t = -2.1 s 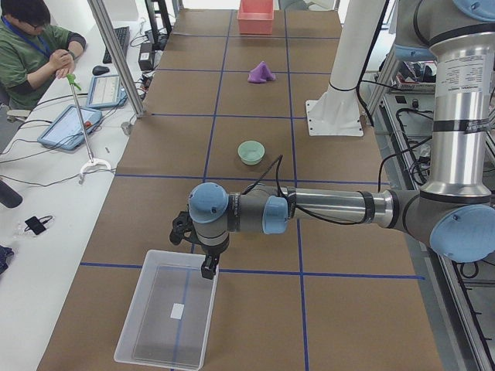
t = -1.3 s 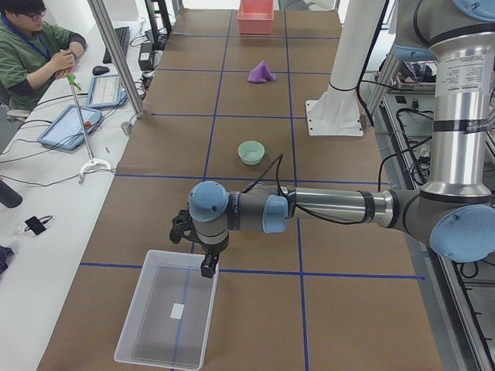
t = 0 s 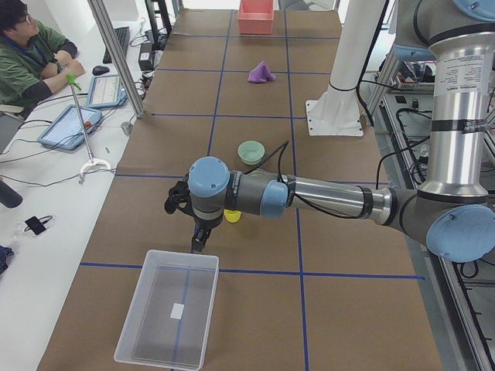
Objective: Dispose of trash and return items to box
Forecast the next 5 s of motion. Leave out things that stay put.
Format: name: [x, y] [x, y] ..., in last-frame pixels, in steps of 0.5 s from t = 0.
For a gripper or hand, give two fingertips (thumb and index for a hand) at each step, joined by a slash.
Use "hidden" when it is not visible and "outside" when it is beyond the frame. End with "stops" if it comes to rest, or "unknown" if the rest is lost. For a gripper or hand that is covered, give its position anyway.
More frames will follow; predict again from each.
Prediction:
yellow cup: [233, 212] [233, 212] [233, 212] [233, 212] [233, 212] [233, 211] [232, 208] [208, 218] [180, 230] [165, 260] [169, 273]
left gripper: [196, 250]/[200, 246] [199, 243]/[202, 239] [203, 237]/[206, 232] [211, 230]/[214, 225] [219, 224]/[222, 219] [225, 218]/[228, 214] [224, 217]/[227, 212] [192, 229]/[199, 224] [157, 243]/[167, 237] [140, 274]/[153, 267] [146, 285]/[159, 279]
hand on the left: [75, 65]/[83, 72] [50, 38]/[54, 38] [33, 22]/[35, 16] [31, 26]/[34, 20] [28, 31]/[32, 24] [27, 33]/[32, 26] [28, 31]/[34, 23] stops

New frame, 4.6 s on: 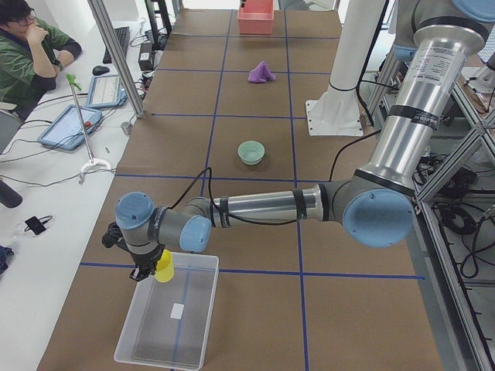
yellow cup: [162, 266] [171, 274] [179, 283] [187, 291] stops
light green bowl: [251, 152] [251, 152] [251, 152] [251, 152] [251, 152] [251, 152] [251, 152] [251, 152] [251, 151] [253, 149] [235, 166]
left gripper: [137, 280]/[151, 273] [148, 286]/[161, 280] [160, 293]/[171, 287] [171, 299]/[180, 294] [179, 265]/[186, 260] [187, 227]/[191, 223] [203, 198]/[206, 193] [230, 177]/[232, 173] [246, 165]/[247, 160] [251, 160]/[252, 155] [229, 179]/[232, 175]

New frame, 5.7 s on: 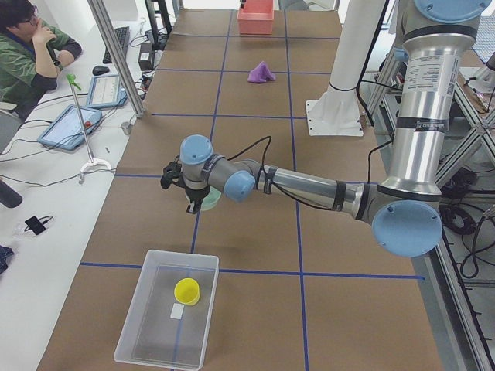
light green bowl: [203, 196] [186, 230] [168, 265] [161, 281] [163, 279] stops
left gripper: [191, 213]/[196, 209] [170, 251]/[176, 246] [150, 289]/[157, 283] [141, 305]/[149, 299] [144, 298]/[152, 293] [148, 291]/[155, 288] [163, 276]/[169, 273] [179, 262]/[183, 258] [194, 255]/[196, 250] [201, 254]/[204, 249] [200, 253]/[203, 249]
right gripper: [241, 8]/[244, 8] [241, 9]/[243, 9] [241, 9]/[243, 9] [241, 9]/[243, 9] [241, 10]/[243, 10] [241, 10]/[243, 10] [239, 12]/[242, 12] [238, 15]/[240, 15] [240, 29]/[242, 29] [246, 48]/[248, 48] [253, 57]/[255, 57]

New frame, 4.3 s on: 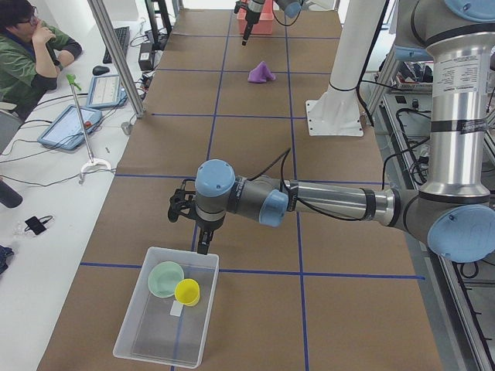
purple cloth: [261, 73] [261, 73] [261, 73] [261, 73] [261, 73] [260, 68] [255, 50] [249, 32] [251, 21] [255, 11] [258, 6]
left gripper: [202, 254]/[204, 250] [200, 254]/[203, 249] [199, 253]/[202, 248] [199, 253]/[202, 248] [199, 253]/[202, 248] [201, 255]/[204, 250] [208, 260]/[211, 256] [214, 265]/[217, 261] [217, 268]/[220, 263] stops
right gripper: [243, 45]/[245, 45] [250, 54]/[252, 54] [257, 62]/[260, 62] [260, 65]/[262, 65] [260, 65]/[262, 65] [259, 60]/[262, 60] [254, 40]/[256, 40] [249, 19]/[251, 19] outside outside outside

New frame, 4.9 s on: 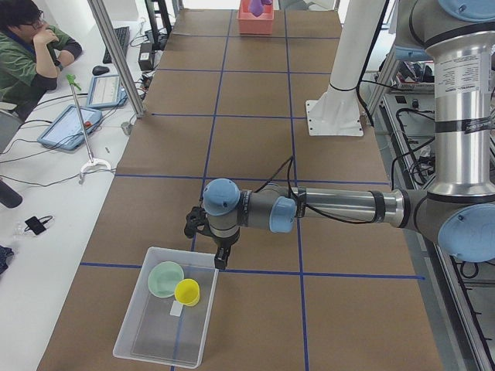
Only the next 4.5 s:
purple cloth: [258, 5] [258, 10] [258, 15] stops
hand on the left: [38, 32]/[45, 24] [37, 32]/[43, 23] [36, 31]/[42, 22] [34, 29]/[39, 20] [31, 27]/[34, 19] [27, 26]/[29, 18] [23, 27]/[23, 20] stops

